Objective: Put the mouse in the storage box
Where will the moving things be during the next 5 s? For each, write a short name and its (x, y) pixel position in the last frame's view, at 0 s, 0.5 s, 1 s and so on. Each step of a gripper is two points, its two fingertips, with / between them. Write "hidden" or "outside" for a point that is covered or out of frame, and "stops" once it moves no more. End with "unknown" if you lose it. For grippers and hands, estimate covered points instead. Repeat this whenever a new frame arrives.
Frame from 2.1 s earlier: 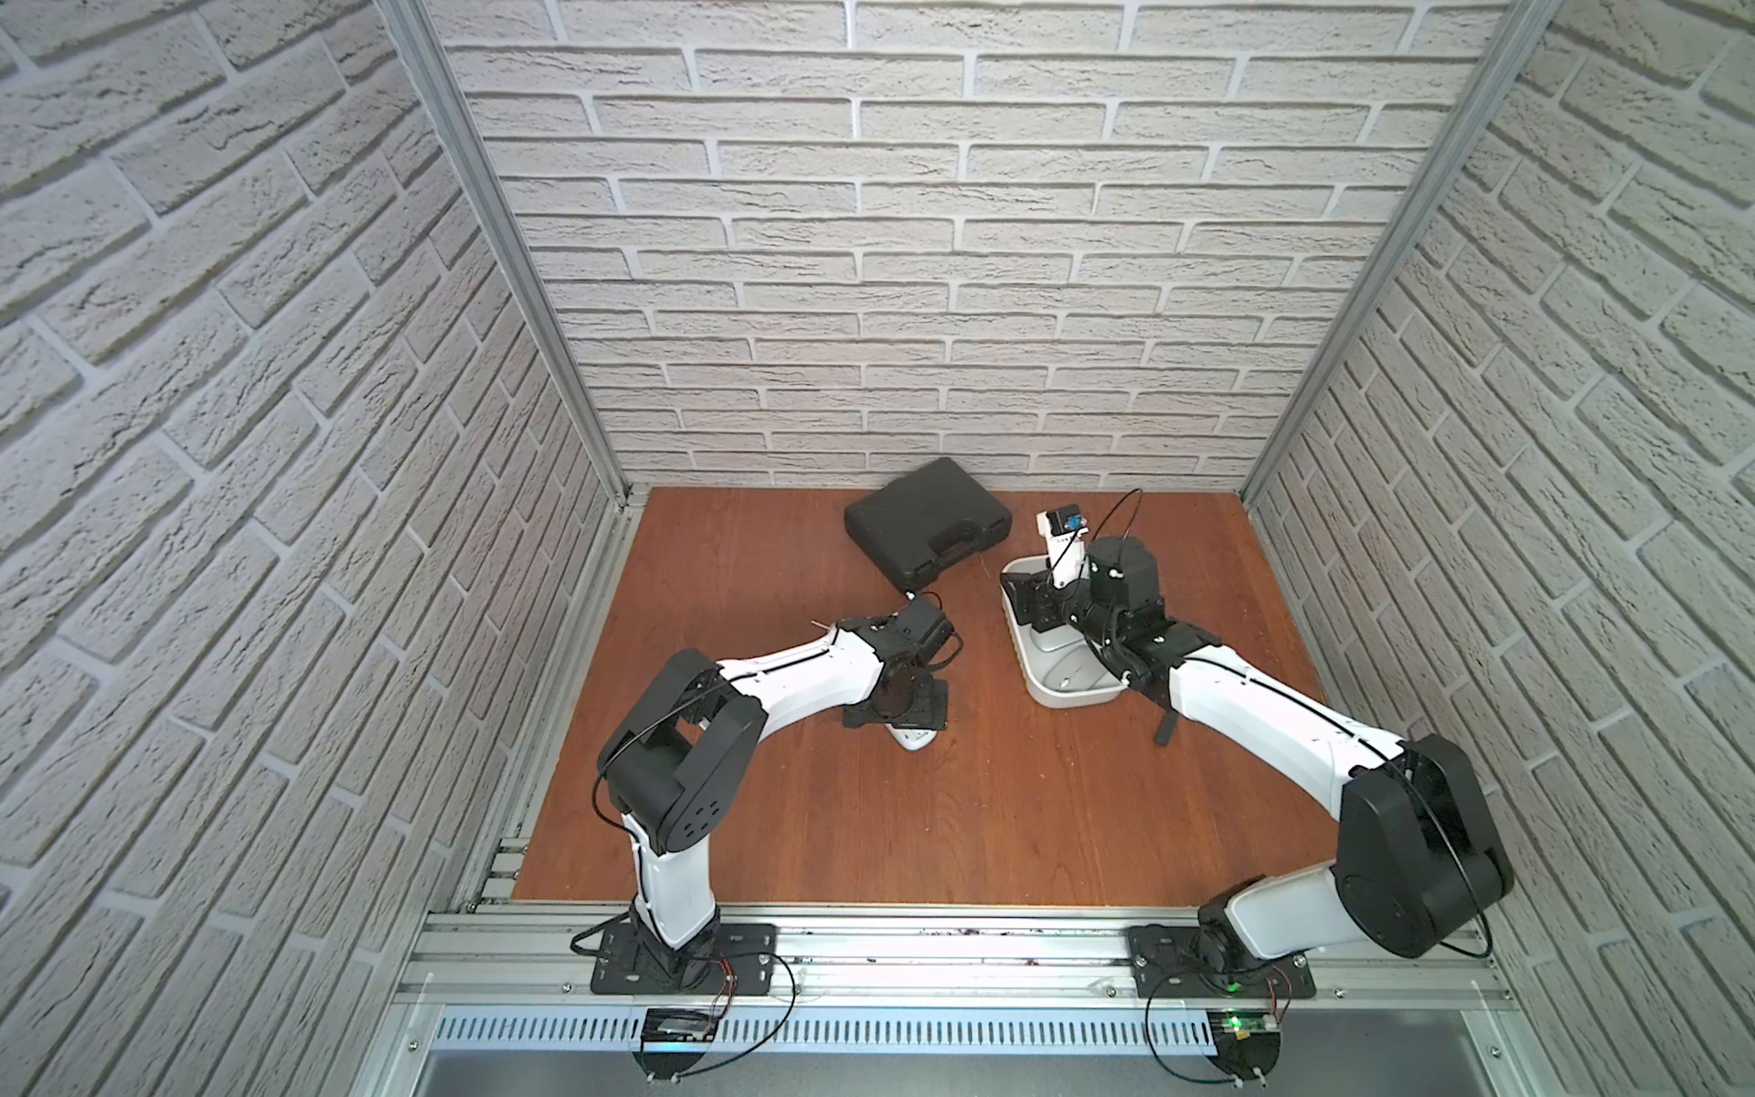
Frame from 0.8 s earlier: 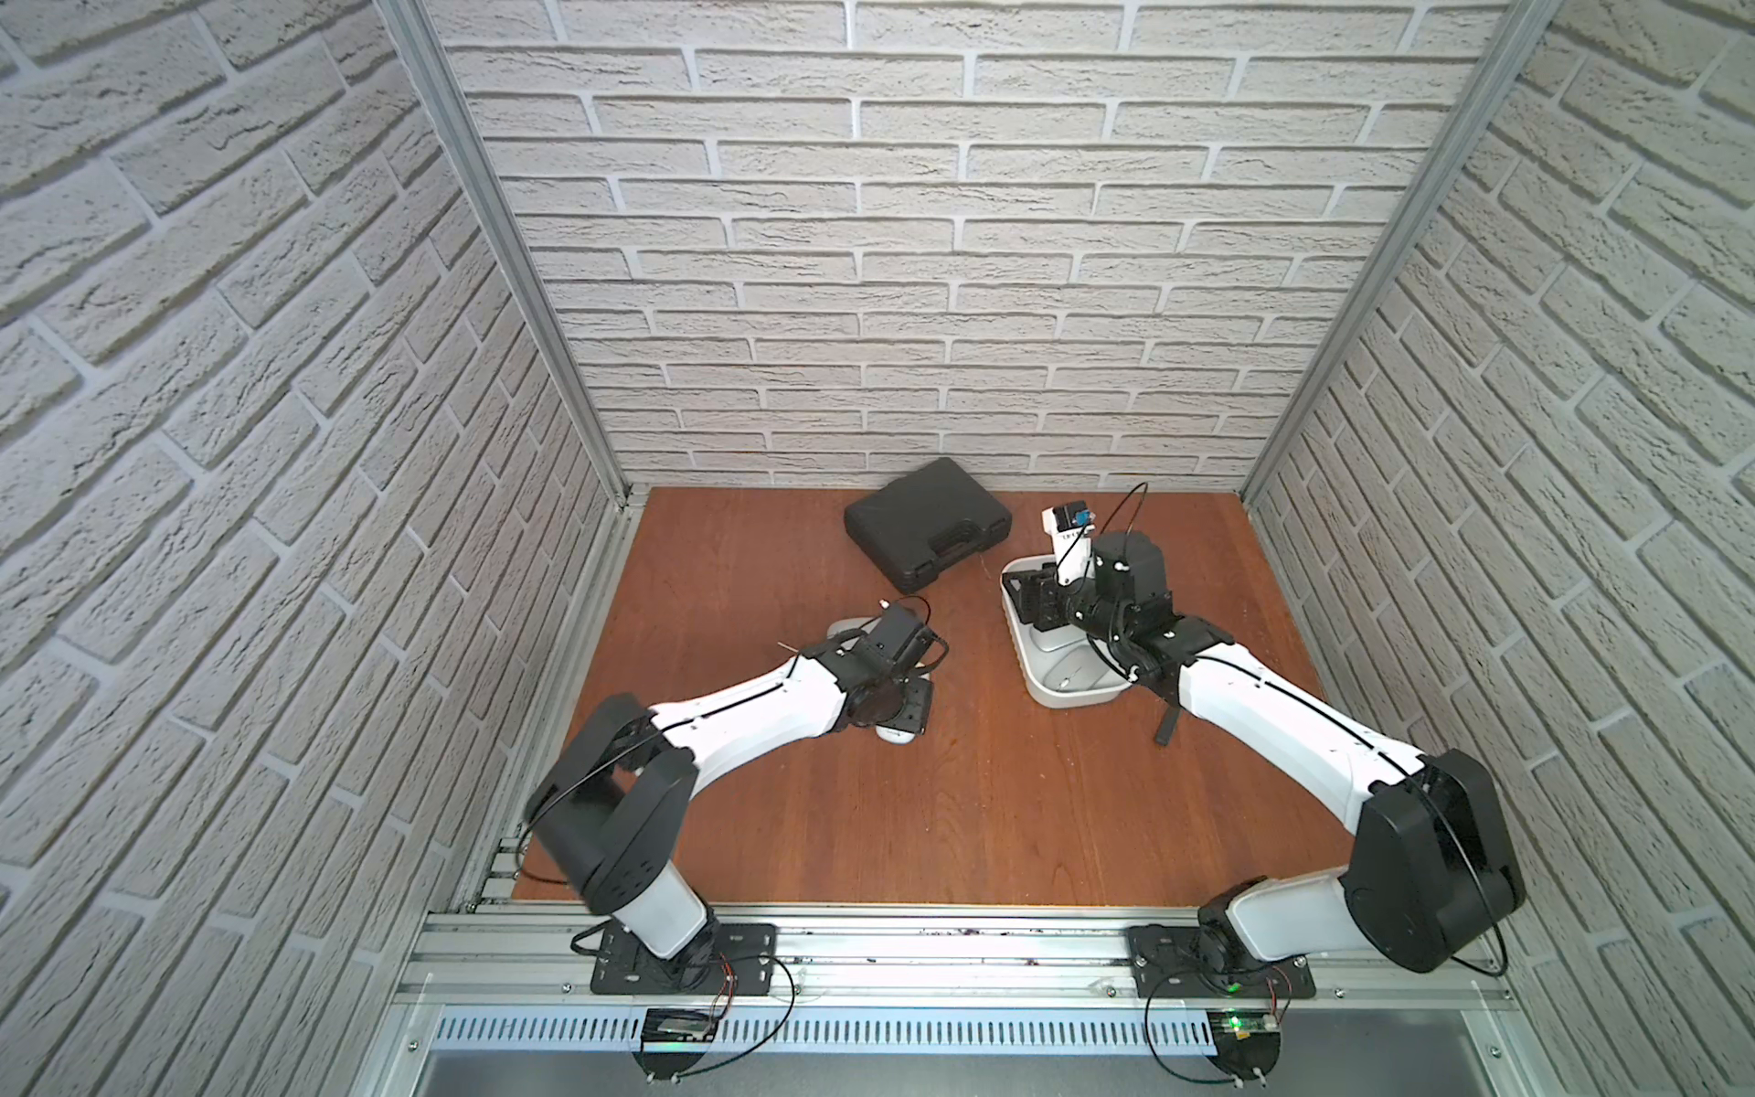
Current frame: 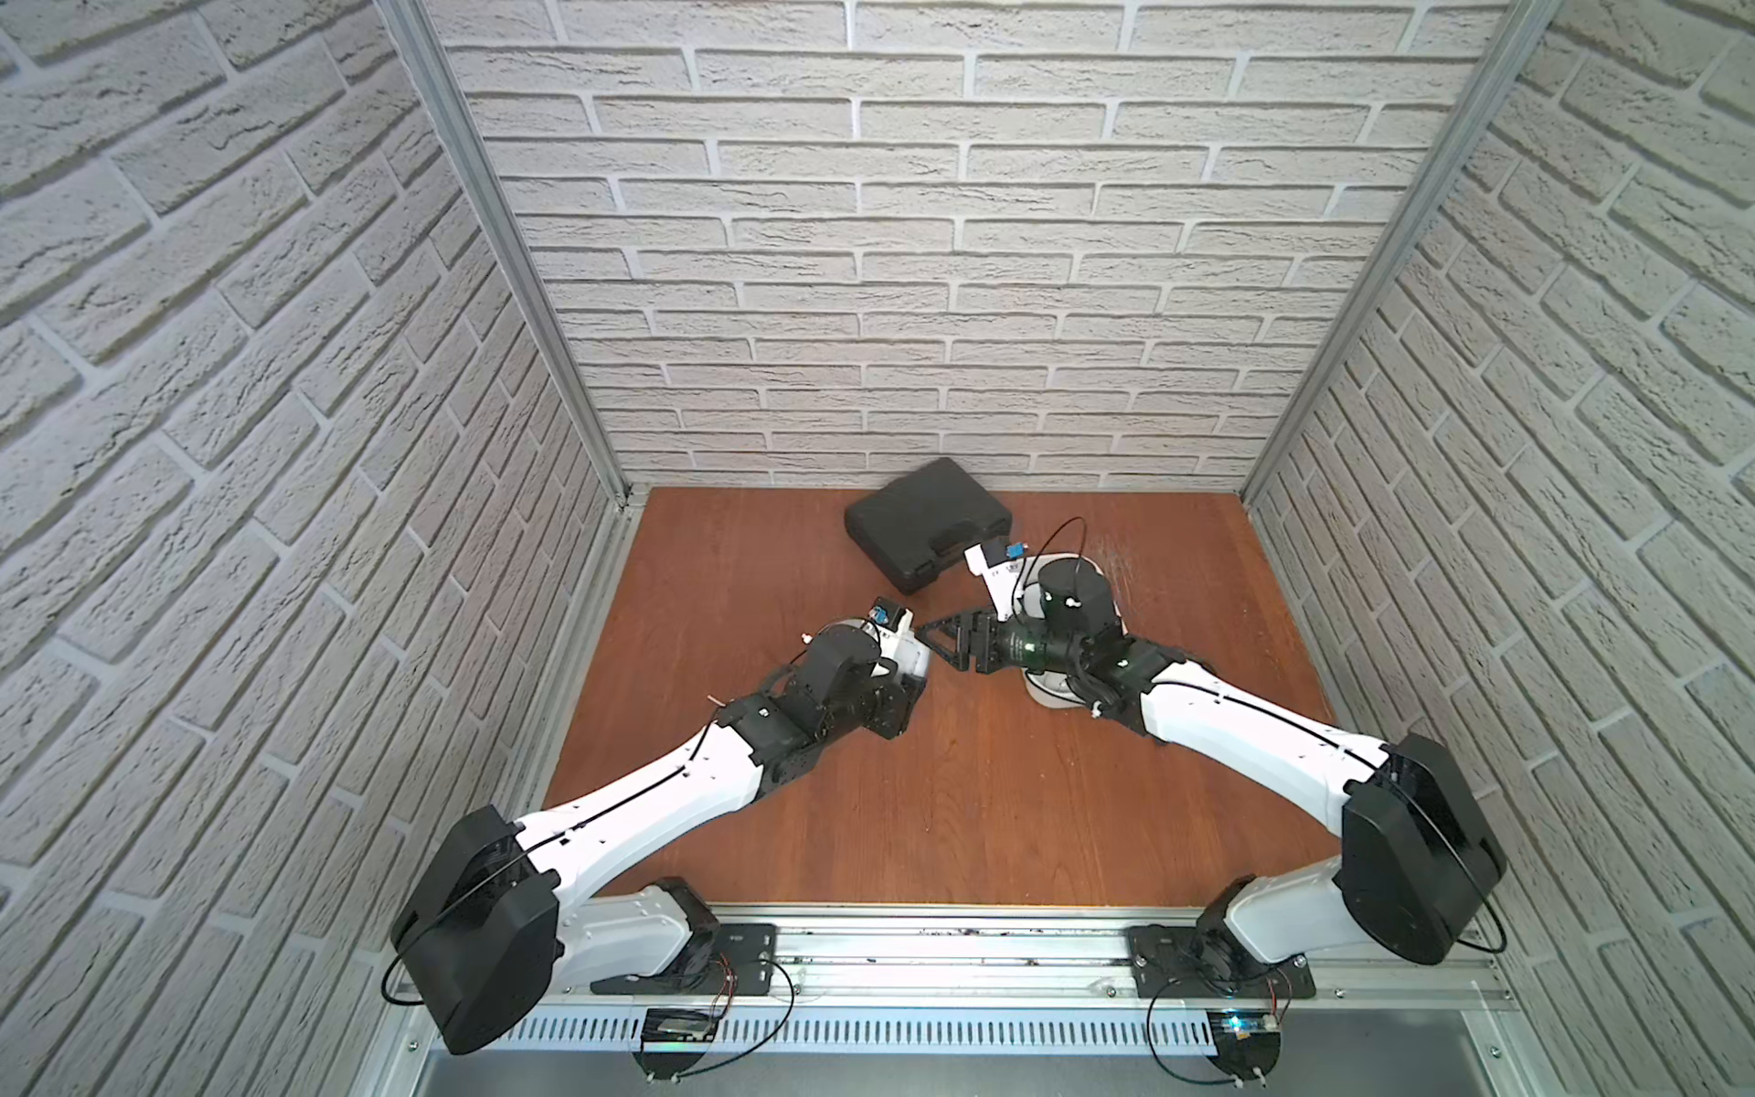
white computer mouse: (908, 661) (908, 661) (940, 643) (1010, 613) (1045, 603) stops
black computer mouse: hidden hidden hidden (850, 669) (850, 669) (850, 669) (850, 669) (852, 671) (861, 678) (876, 687) (884, 688)
robot's left gripper: (885, 665)/(923, 683) (886, 666)/(924, 685) (871, 658)/(933, 685) (840, 657)/(905, 680) (830, 659)/(894, 678) (826, 661)/(890, 679) (826, 664)/(890, 682) (825, 665)/(889, 683) (815, 658)/(878, 672) (810, 615)/(862, 612) (829, 645)/(877, 641)
robot's right gripper: (918, 631)/(941, 625) (894, 647)/(906, 646) (905, 638)/(915, 637) (1044, 569)/(1061, 566) (1065, 586)/(1081, 580) (1055, 579)/(1071, 572) (1060, 580)/(1074, 571) (1043, 606)/(1074, 585) (1031, 599)/(1074, 577) (1019, 589)/(1066, 574) (1015, 594)/(1061, 580)

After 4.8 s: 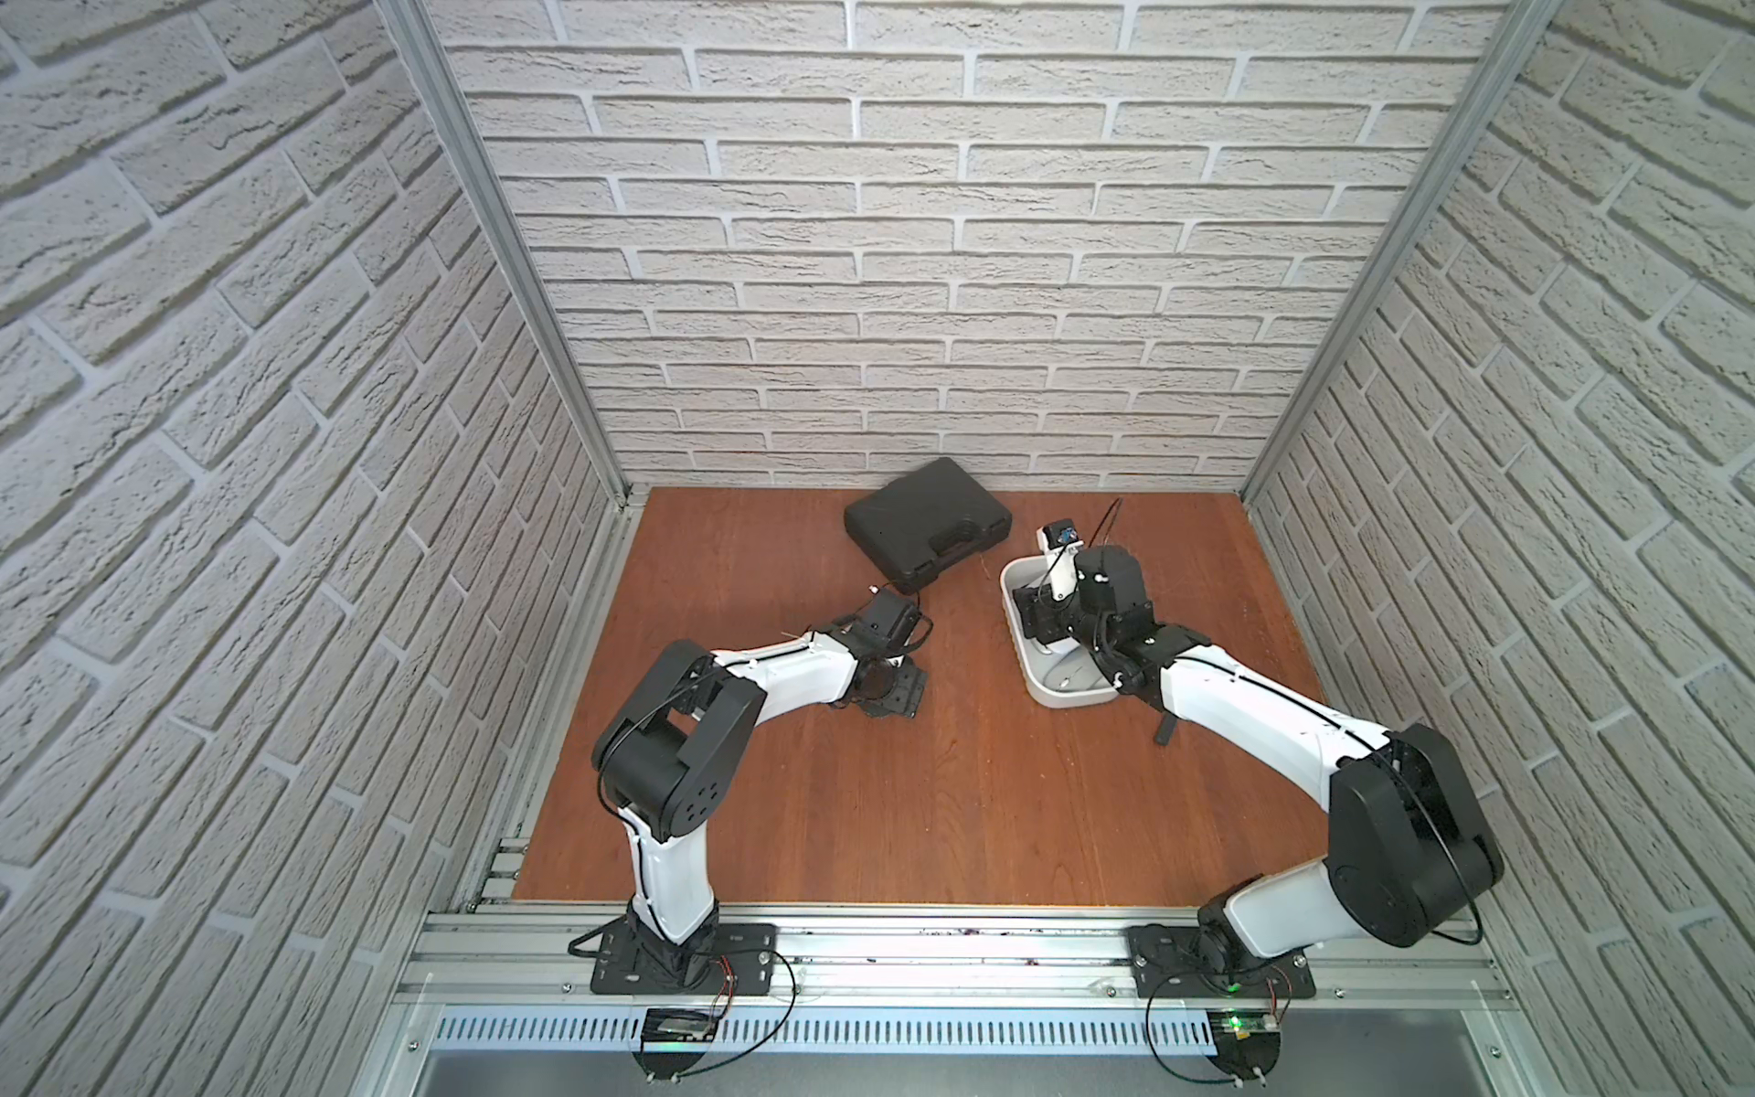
black computer mouse: (883, 688) (886, 688) (877, 704) (886, 685) (900, 658) (902, 658) (902, 658) (989, 617) (1083, 612) (1059, 651) (1063, 661)
robot's left gripper: (824, 634)/(871, 629) (851, 673)/(903, 678) (869, 682)/(916, 697) (869, 687)/(906, 700) (867, 676)/(905, 691) (881, 663)/(917, 681) (883, 664)/(919, 682) (857, 649)/(916, 677) (837, 655)/(899, 679) stops
robot's right gripper: (1015, 594)/(1062, 580) (1015, 594)/(1061, 580) (1015, 594)/(1062, 580) (1016, 594)/(1062, 581) (1003, 593)/(1043, 587) (917, 627)/(942, 630) (889, 648)/(898, 651) (928, 615)/(936, 619) (1087, 593)/(1098, 600) (1054, 636)/(1064, 643) (1063, 644)/(1079, 654)

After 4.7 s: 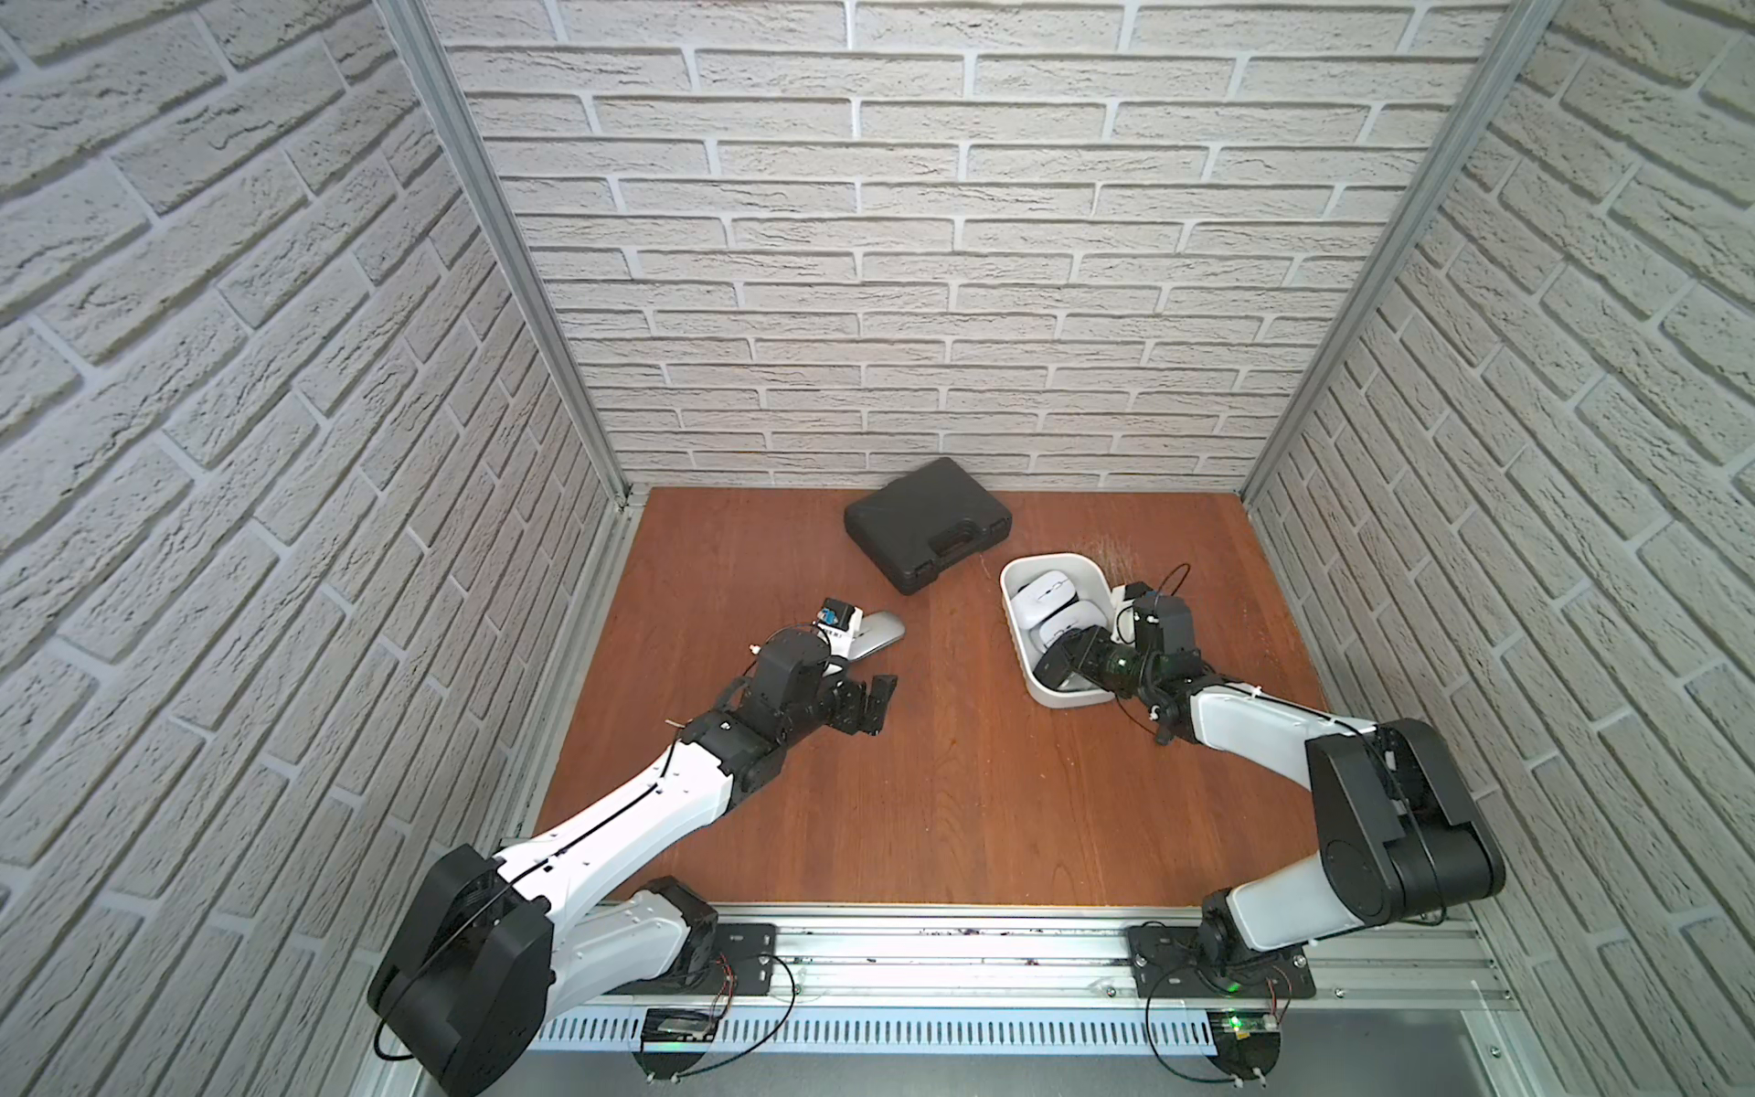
silver computer mouse: (869, 636) (869, 636) (869, 636) (869, 636) (873, 637) (880, 639) (884, 643) (879, 656) (886, 636) (897, 620) (903, 624)
robot's left gripper: (832, 659)/(893, 680) (828, 660)/(889, 678) (817, 635)/(876, 643) (814, 606)/(862, 599) (862, 632)/(906, 633) (869, 651)/(913, 662) (868, 646)/(907, 655) (863, 652)/(899, 659) (866, 640)/(903, 648) (879, 630)/(915, 643) (885, 638)/(919, 652)
robot's right gripper: (1058, 644)/(1069, 651) (1071, 646)/(1093, 658) (1085, 648)/(1111, 661) (1085, 637)/(1120, 654) (1085, 637)/(1121, 654) (1085, 637)/(1120, 654) (1084, 637)/(1119, 654) (1083, 638)/(1116, 654) (1081, 632)/(1111, 648) (995, 611)/(1020, 623) (932, 621)/(955, 633)

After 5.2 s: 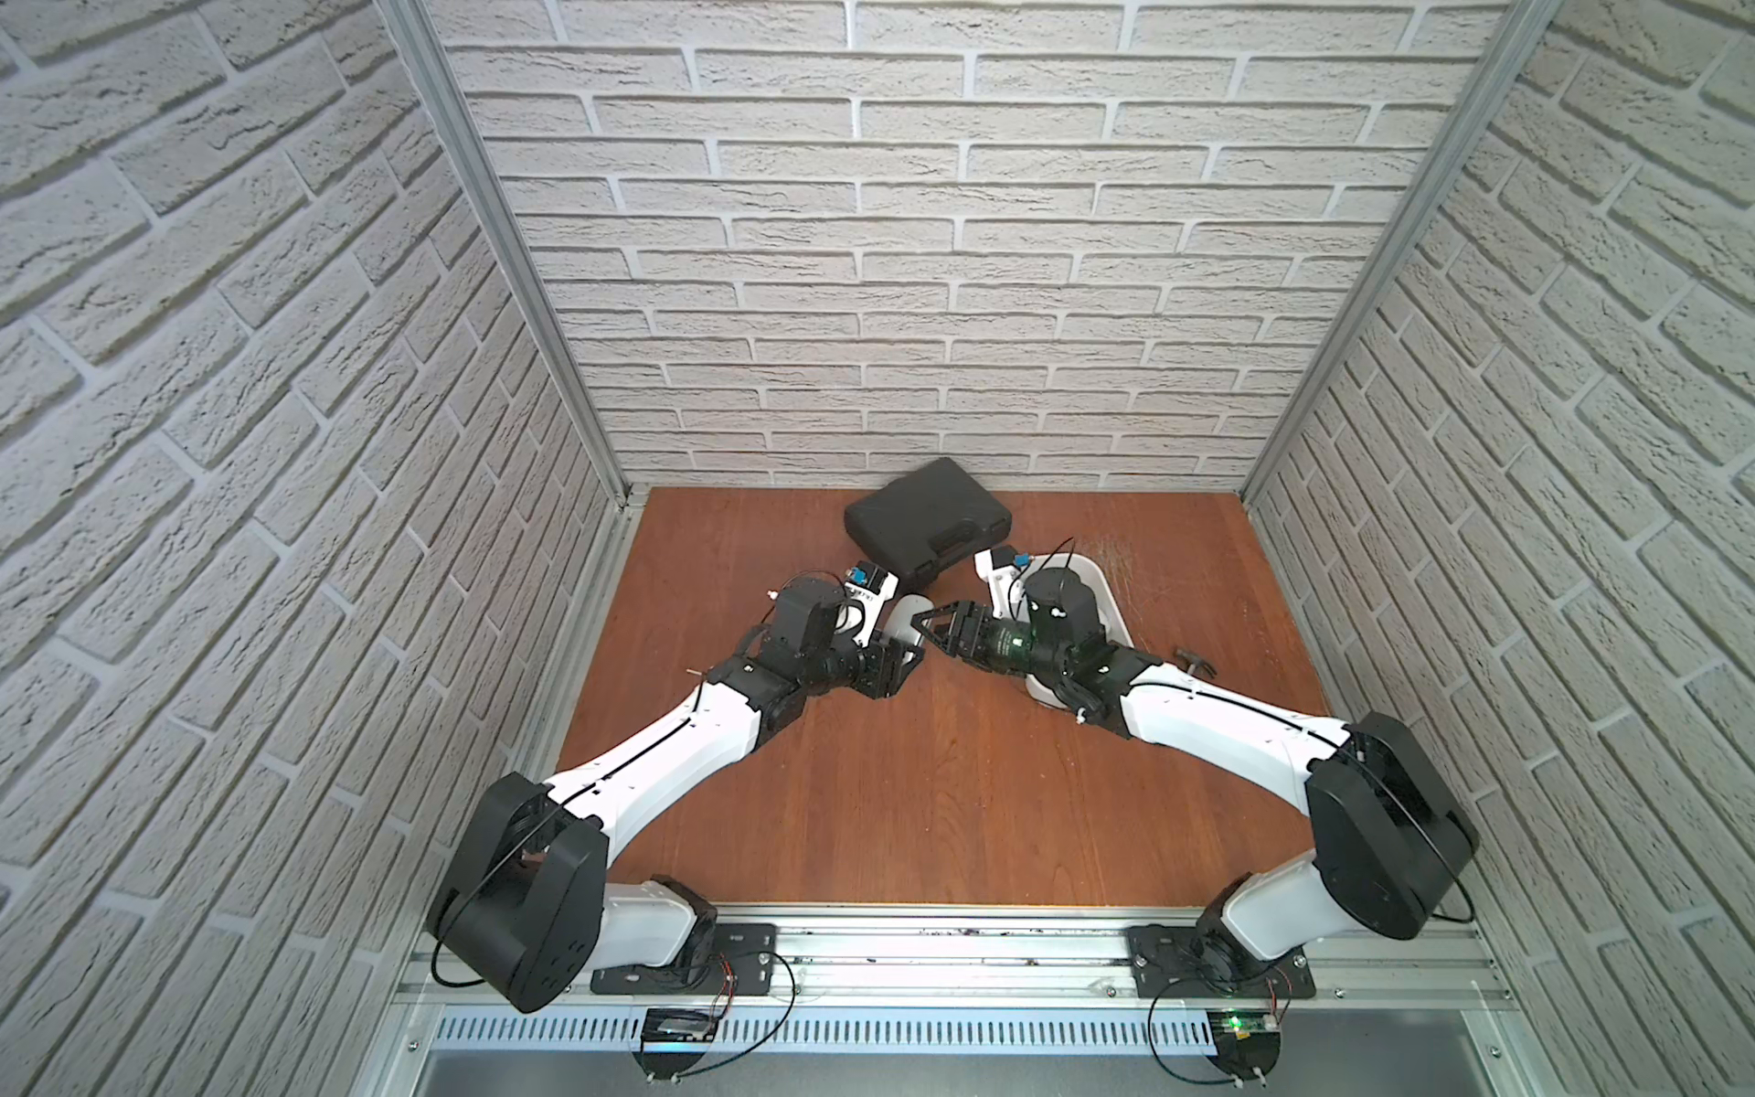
silver computer mouse: (905, 625) (908, 628) (910, 628) (942, 613) (1048, 612) (1052, 609) (1044, 615) stops
robot's left gripper: (888, 640)/(922, 655) (890, 644)/(923, 659) (880, 639)/(931, 663) (855, 626)/(912, 650) (832, 636)/(891, 653) (834, 643)/(893, 658) (836, 647)/(894, 661) (836, 648)/(894, 663) (836, 648)/(894, 663) (830, 645)/(889, 658) (745, 633)/(810, 628)
robot's right gripper: (912, 622)/(933, 632) (895, 630)/(907, 637) (895, 628)/(905, 633) (924, 610)/(934, 616) (1067, 589)/(1077, 599) (1057, 590)/(1067, 599) (1043, 598)/(1055, 606) (1035, 608)/(1051, 617) (1052, 600)/(1073, 609) (1055, 597)/(1081, 603) (1047, 582)/(1072, 583)

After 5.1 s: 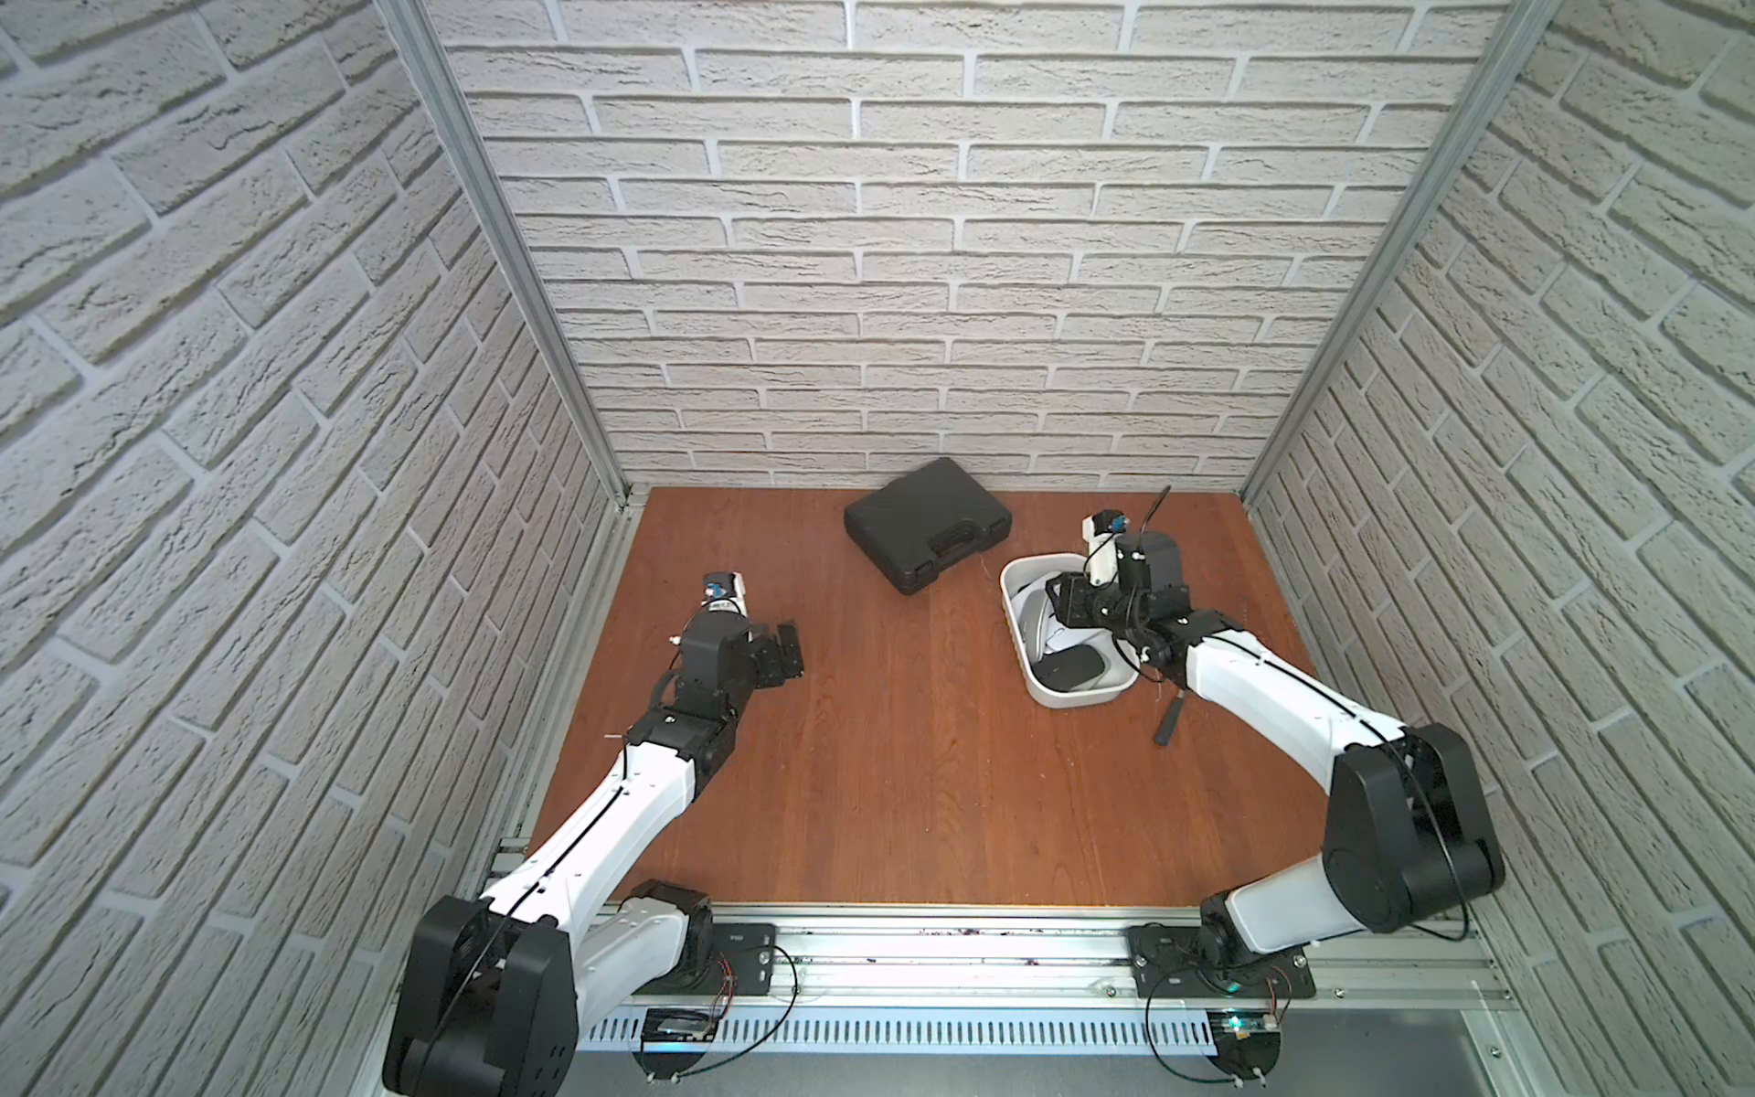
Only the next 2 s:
robot's left gripper: (721, 634)/(789, 624) (638, 643)/(707, 632) (659, 634)/(725, 633) stops
robot's right gripper: (1051, 585)/(1080, 586) (1123, 620)/(1168, 624) (1143, 618)/(1190, 623) (1152, 654)/(1197, 659) (1120, 636)/(1187, 637)

